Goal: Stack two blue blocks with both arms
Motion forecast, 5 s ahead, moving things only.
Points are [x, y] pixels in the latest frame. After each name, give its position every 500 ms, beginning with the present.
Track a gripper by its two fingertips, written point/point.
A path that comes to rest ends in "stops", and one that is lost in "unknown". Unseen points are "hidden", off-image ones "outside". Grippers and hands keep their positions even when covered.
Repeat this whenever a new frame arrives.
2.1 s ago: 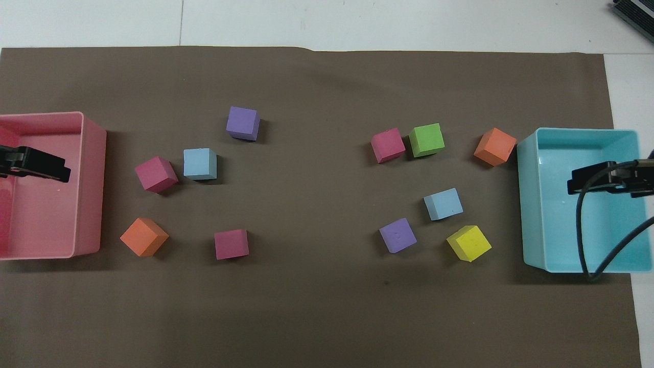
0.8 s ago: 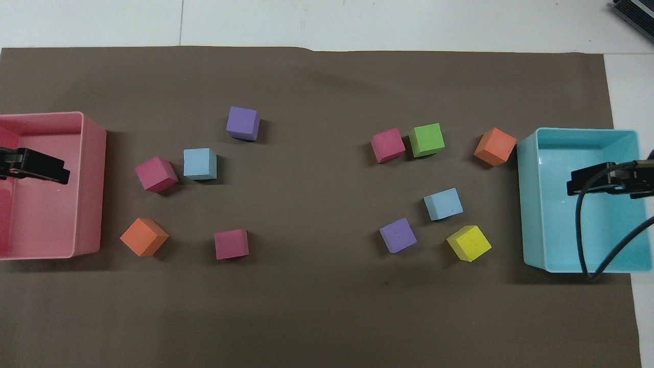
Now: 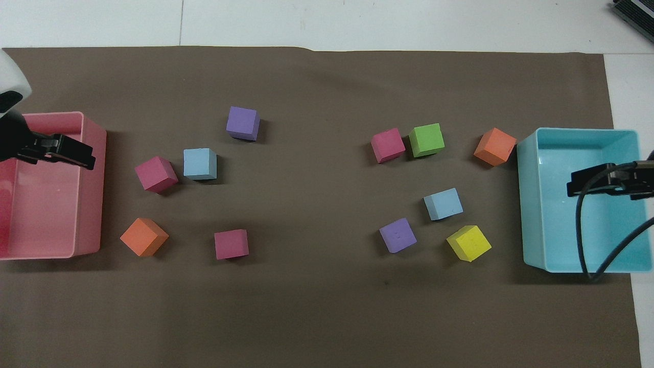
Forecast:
light blue block: [443, 203] [443, 203] [443, 203] [443, 203] [443, 203] [443, 203] [443, 203] [442, 202] [438, 196] [421, 182] [371, 181]
robot's right gripper: [631, 192]/[572, 189] [623, 190]/[564, 189] [551, 177]/[501, 181] [496, 172]/[454, 176] [466, 193]/[429, 194] [461, 199]/[426, 201] [457, 204]/[423, 207] [451, 206]/[428, 209] [454, 198]/[432, 200] [449, 183]/[424, 185] [382, 179]/[357, 180]

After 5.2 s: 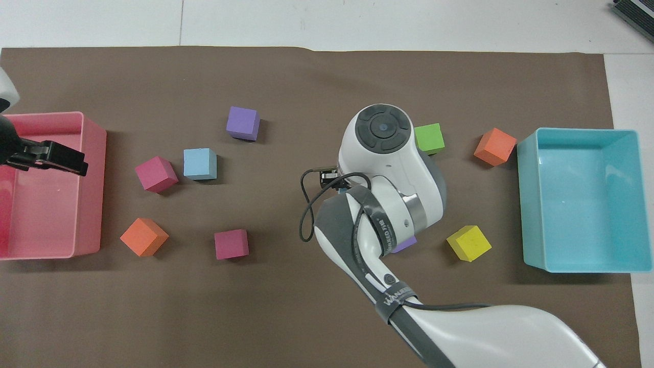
light blue block: [350, 182] hidden hidden hidden [310, 200] stops
robot's left gripper: [79, 168]/[24, 163] [79, 168]/[24, 163] [79, 168]/[24, 163] [79, 168]/[24, 163] [79, 168]/[24, 163] [95, 175]/[40, 167] [67, 175]/[10, 171] [100, 139]/[47, 133] [173, 135]/[130, 130] [203, 155]/[166, 151] [208, 156]/[171, 152]
robot's right gripper: [363, 184]/[338, 185] [325, 193]/[301, 192] [318, 197]/[295, 194] [318, 204]/[296, 201] [326, 204]/[291, 200] [329, 188]/[290, 182] [339, 175]/[297, 167] [349, 166]/[312, 167] [344, 179]/[332, 180] [336, 188]/[336, 188] [337, 193]/[337, 193]

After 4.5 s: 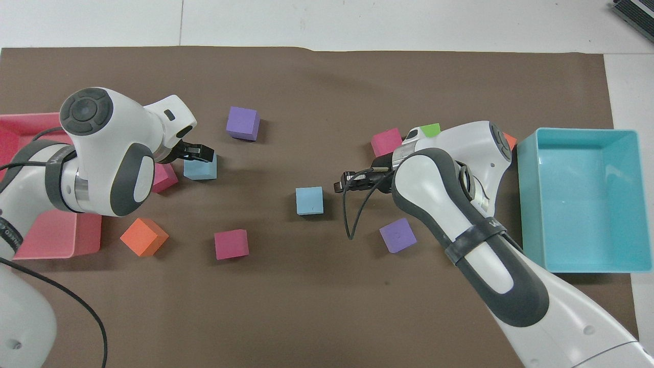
light blue block: [200, 164] [200, 164] [200, 164] [199, 163] [209, 162] [250, 170] [288, 183] [301, 189] hidden [309, 200] [309, 200]
robot's left gripper: [203, 156]/[166, 151] [208, 156]/[171, 152] [216, 162]/[181, 160] [213, 162]/[191, 162] [212, 158]/[189, 158] [263, 168]/[238, 168] [297, 179]/[272, 179] [307, 183]/[283, 184] [319, 195]/[296, 195] stops

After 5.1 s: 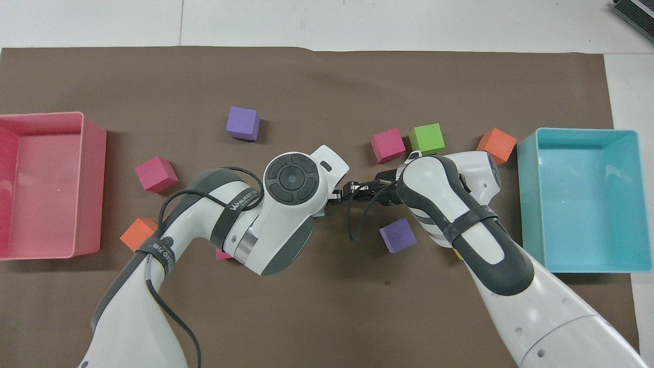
robot's left gripper: [320, 199]/[297, 200] [321, 198]/[297, 199] [322, 198]/[295, 199] [327, 197]/[289, 199] [321, 190]/[281, 192] [268, 194]/[224, 198] [214, 210]/[171, 210] [149, 185]/[101, 184] [79, 162]/[21, 160] [36, 150]/outside [42, 163]/outside
robot's right gripper: [335, 196]/[335, 196] [335, 196]/[335, 196] [335, 197]/[335, 196] [335, 197]/[335, 196] [336, 195]/[336, 195] [352, 187]/[352, 187] [406, 175]/[389, 177] [473, 172]/[433, 173] [551, 180]/[506, 171] [604, 196]/[552, 186] [629, 183]/[570, 178]

